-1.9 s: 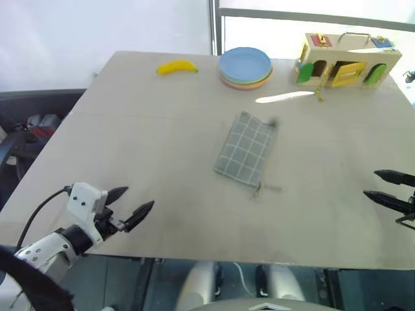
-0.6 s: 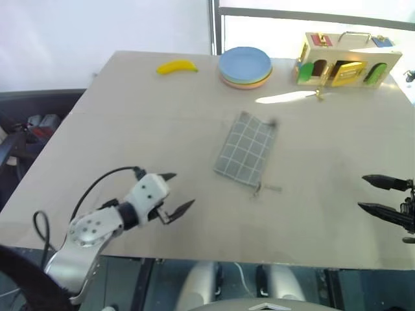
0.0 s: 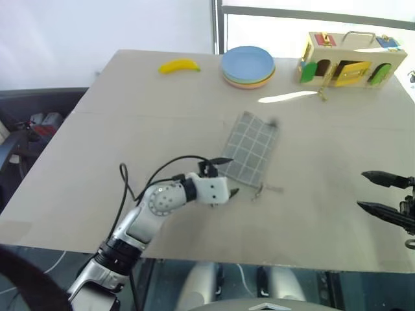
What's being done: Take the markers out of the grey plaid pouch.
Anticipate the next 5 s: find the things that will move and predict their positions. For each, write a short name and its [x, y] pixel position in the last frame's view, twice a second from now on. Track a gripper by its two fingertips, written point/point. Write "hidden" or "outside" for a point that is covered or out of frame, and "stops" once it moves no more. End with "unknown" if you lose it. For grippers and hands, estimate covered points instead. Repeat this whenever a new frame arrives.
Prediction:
grey plaid pouch: [246, 150] [253, 151] [247, 147] [250, 145] [263, 145] [265, 145] [269, 144] [272, 161] [272, 173] [266, 179] [266, 179]
left gripper: [233, 159]/[239, 189] [265, 162]/[265, 186] [257, 161]/[255, 167] [253, 156]/[252, 160] [260, 153]/[260, 157] [258, 151]/[259, 155] [249, 143]/[251, 148] [238, 130]/[252, 149] [240, 134]/[257, 163] [233, 145]/[244, 174] [222, 157]/[224, 185]
right gripper: [361, 173]/[357, 202] [361, 179]/[356, 209] [357, 174]/[350, 201] [321, 146]/[305, 168] [282, 139]/[272, 163] [283, 144]/[281, 147] [321, 122]/[320, 125] [329, 117]/[321, 124] [314, 115]/[305, 130] [310, 119]/[301, 136] [311, 124]/[301, 140]

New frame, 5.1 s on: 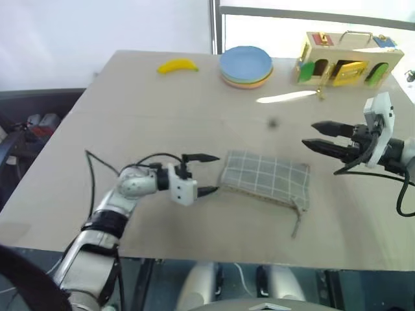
grey plaid pouch: [266, 179] [266, 179] [268, 176] [272, 189] [275, 187] [277, 181] [279, 176] [280, 174] [277, 172] [276, 170] [276, 162]
left gripper: [220, 159]/[220, 187] [235, 161]/[232, 181] [236, 168]/[236, 173] [241, 170]/[241, 175] [241, 169]/[241, 174] [246, 169]/[246, 174] [251, 170]/[251, 174] [256, 174]/[256, 178] [258, 176]/[258, 180] [260, 179]/[259, 182] [257, 175]/[256, 178]
right gripper: [311, 125]/[302, 141] [315, 137]/[306, 154] [289, 168]/[281, 190] [273, 177]/[272, 183] [283, 182]/[282, 186] [274, 176]/[274, 180] [264, 169]/[266, 175] [262, 169]/[265, 176] [261, 170]/[264, 177] [261, 171]/[263, 178] [305, 150]/[305, 159]

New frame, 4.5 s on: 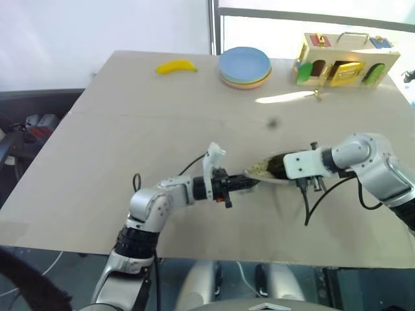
grey plaid pouch: [276, 170] [276, 162] [277, 154] [277, 155] [279, 156] [279, 161] [276, 163] [271, 162] [268, 163] [273, 161] [277, 155]
black marker with red cap: hidden hidden [348, 127] [351, 182] [345, 184] [343, 183] [339, 181] [337, 180] [335, 180] [337, 181] [338, 181]
left gripper: [260, 179]/[259, 182] [257, 175]/[256, 178] [254, 170]/[253, 173] [255, 171]/[254, 174] [257, 173]/[255, 176] [259, 176]/[258, 179] [261, 178]/[260, 181] [260, 179]/[259, 182] [259, 178]/[259, 181] [259, 177]/[259, 180] [258, 174]/[258, 176]
right gripper: [261, 171]/[263, 178] [305, 150]/[305, 159] [350, 129]/[347, 140] [359, 172]/[354, 199] [311, 121]/[309, 147] [285, 148]/[287, 163] [266, 167]/[272, 175] [260, 171]/[269, 181] [256, 175]/[264, 182] [260, 173]/[267, 179] [277, 151]/[281, 164]

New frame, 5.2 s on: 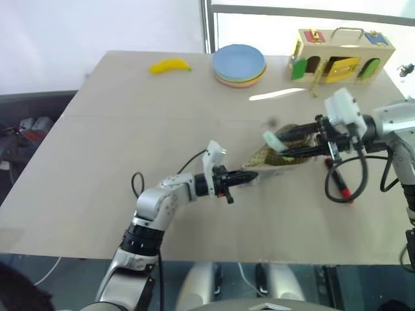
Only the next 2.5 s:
grey plaid pouch: [278, 153] [261, 142] [244, 132] [225, 133] [220, 137] [214, 140]
green highlighter: [278, 146] [291, 161] [305, 176] [315, 188] stops
left gripper: [258, 173]/[257, 176] [235, 160]/[234, 163] [211, 147]/[212, 151] [187, 140]/[188, 144] [174, 167]/[178, 172] [160, 194]/[167, 200]
right gripper: [273, 137]/[276, 154] [291, 150]/[291, 170] [310, 162]/[306, 186] [331, 176]/[325, 202] [348, 186]/[338, 212] [364, 196]/[352, 221]

